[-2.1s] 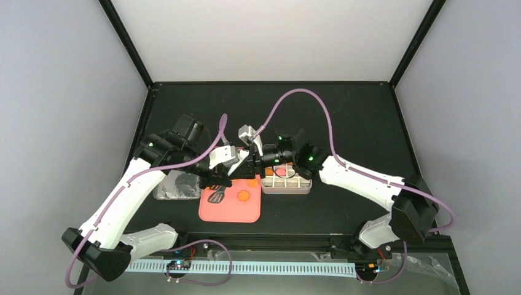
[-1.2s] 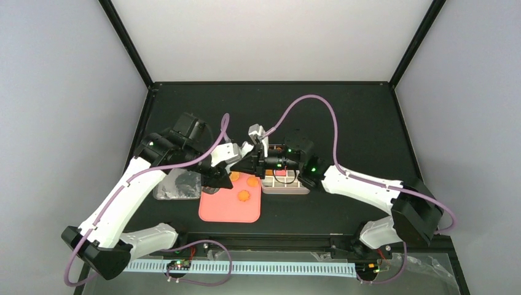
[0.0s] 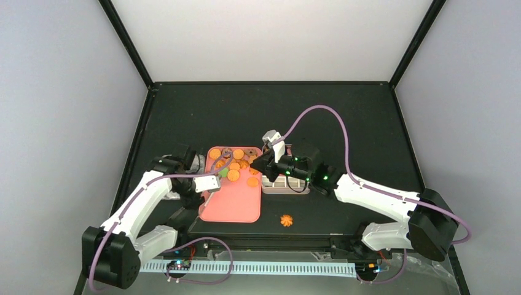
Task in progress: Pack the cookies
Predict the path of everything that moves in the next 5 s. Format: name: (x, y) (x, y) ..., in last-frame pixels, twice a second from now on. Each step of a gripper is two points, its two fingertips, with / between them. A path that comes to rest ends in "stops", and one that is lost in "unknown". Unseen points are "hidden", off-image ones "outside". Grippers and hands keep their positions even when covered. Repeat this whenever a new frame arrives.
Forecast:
tongs with white handle and slotted tips: (197, 209) (200, 205) (206, 192) (213, 180) (229, 180) (233, 178) (234, 177) (235, 176) (239, 174) (244, 174) (249, 174)
left gripper: (198, 206)/(204, 200) (194, 204)/(199, 198) (200, 193)/(205, 187) (205, 182)/(210, 177) (226, 182)/(229, 176) (230, 181)/(233, 175) (230, 180)/(234, 174) (230, 181)/(233, 176) (225, 182)/(228, 176) (213, 177)/(218, 172) (201, 173)/(207, 168)
right gripper: (250, 167)/(252, 163) (253, 167)/(256, 164) (250, 171)/(258, 159) (247, 174)/(261, 155) (242, 186)/(253, 161) (236, 184)/(247, 165) (234, 179)/(244, 166) (231, 173)/(239, 167) (235, 173)/(240, 167) (239, 174)/(245, 169) (244, 176)/(251, 171)

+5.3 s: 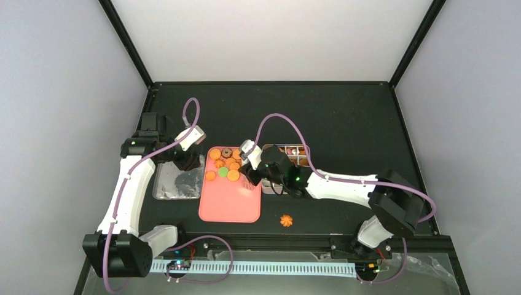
tongs with white handle and slotted tips: (252, 174) (254, 172) (257, 168) (292, 150) (308, 158) (308, 158) (303, 156) (274, 149) (241, 151) (234, 159) (232, 166)
orange swirl cookie: (250, 183) (251, 182) (252, 178) (282, 155) (304, 166) (305, 169) (305, 173) (305, 173) (305, 173) hidden hidden
left gripper: (194, 170)/(200, 165) (194, 171)/(201, 167) (195, 171)/(201, 167) (195, 167)/(201, 163) (198, 166)/(204, 162) (201, 167)/(208, 165) (201, 167)/(207, 164) (196, 166)/(203, 163) (184, 163)/(190, 159) (179, 157)/(185, 152) (177, 154)/(183, 148)
right gripper: (247, 177)/(254, 173) (249, 176)/(256, 172) (251, 172)/(258, 168) (289, 154)/(289, 148) (304, 164)/(307, 158) (304, 164)/(308, 159) (298, 162)/(304, 157) (270, 152)/(276, 149) (237, 153)/(244, 151) (230, 160)/(238, 158) (228, 168)/(236, 166)

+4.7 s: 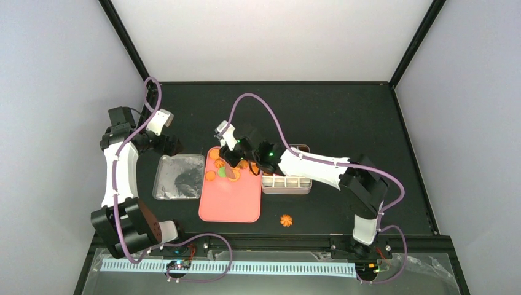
tongs with white handle and slotted tips: (231, 162) (232, 169) (243, 162) (259, 166) (268, 166) (260, 158) (250, 155) (238, 157) (237, 157) (245, 157) (252, 159)
round golden cookie: (233, 175) (235, 179) (241, 171) (257, 175) (268, 180) stops
round golden cookie: hidden hidden (234, 167) (234, 167) (234, 167) (234, 167) (235, 167) (236, 167) (239, 167) (245, 166) (252, 167)
right gripper: (227, 164)/(235, 161) (229, 172)/(236, 169) (239, 166)/(245, 162) (256, 169)/(262, 165) (264, 170)/(270, 166) (257, 161)/(263, 158) (247, 157)/(254, 155) (234, 158)/(241, 156) (233, 159)/(241, 157) (242, 161)/(249, 158) (249, 163)/(256, 160)

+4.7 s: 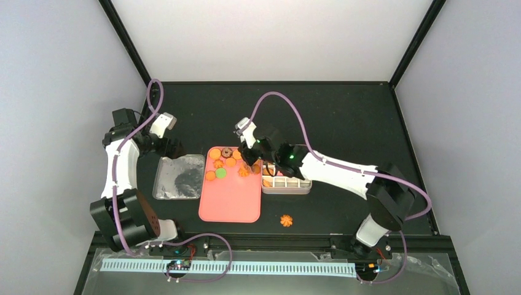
tongs with white handle and slotted tips: (249, 157) (255, 161) (262, 158) (264, 157) (257, 156) (253, 156) (257, 158) (268, 162) (279, 165) (285, 167) (279, 162)
round golden cookie: (247, 166) (256, 168) (255, 165) (255, 165) (255, 165) (256, 166) (260, 168) (269, 171) (278, 173) (283, 175) hidden
right gripper: (246, 161)/(253, 159) (252, 165)/(258, 161) (259, 163)/(264, 157) (261, 162)/(265, 156) (253, 160)/(260, 155) (249, 159)/(256, 156) (253, 162)/(260, 158) (264, 165)/(271, 162) (275, 169)/(281, 165) (282, 171)/(288, 167) (276, 165)/(282, 162)

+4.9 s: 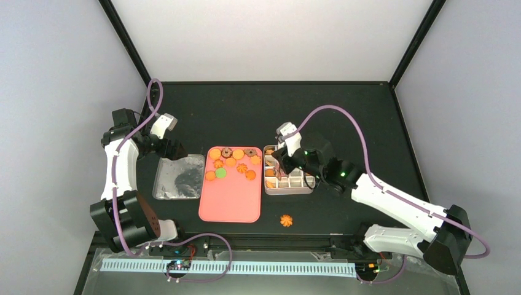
tongs with white handle and slotted tips: (284, 164) (248, 148) (248, 158) (251, 163) (255, 162) (273, 152) (288, 160) (299, 167) (299, 170) (296, 167) (273, 156)
orange swirl cookie: (251, 174) (251, 174) (251, 174) (251, 174) (253, 171) (264, 157) (282, 167) (294, 176) (296, 181) stops
right gripper: (281, 167)/(287, 164) (245, 149)/(252, 148) (244, 158)/(252, 155) (247, 164)/(254, 161) (252, 164)/(258, 161) (270, 155)/(275, 151) (285, 164)/(290, 160) (295, 171)/(301, 167) (296, 174)/(303, 170) (293, 171)/(300, 167) (270, 158)/(276, 154)

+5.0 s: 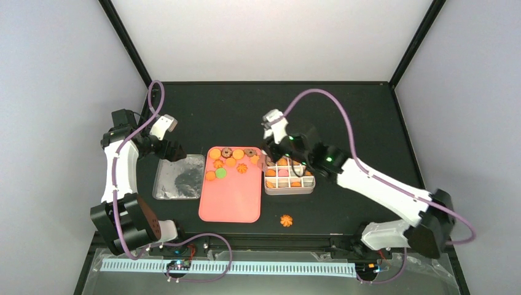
tongs with white handle and slotted tips: (270, 155) (240, 154) (223, 162) (221, 162) (222, 164) (224, 164) (222, 163) (225, 162) (232, 161) (255, 163) (280, 166)
round green cookie: (221, 174) (221, 174) (221, 173) (223, 172) (224, 173) (222, 173) (222, 172) (227, 171) (233, 170) hidden hidden
right gripper: (268, 157)/(274, 153) (236, 155)/(244, 152) (219, 162)/(227, 160) (217, 163)/(225, 160) (218, 165)/(226, 163) (219, 166)/(227, 163) (218, 165)/(226, 163) (221, 164)/(229, 162) (228, 164)/(236, 161) (252, 167)/(259, 164) (276, 171)/(283, 167)

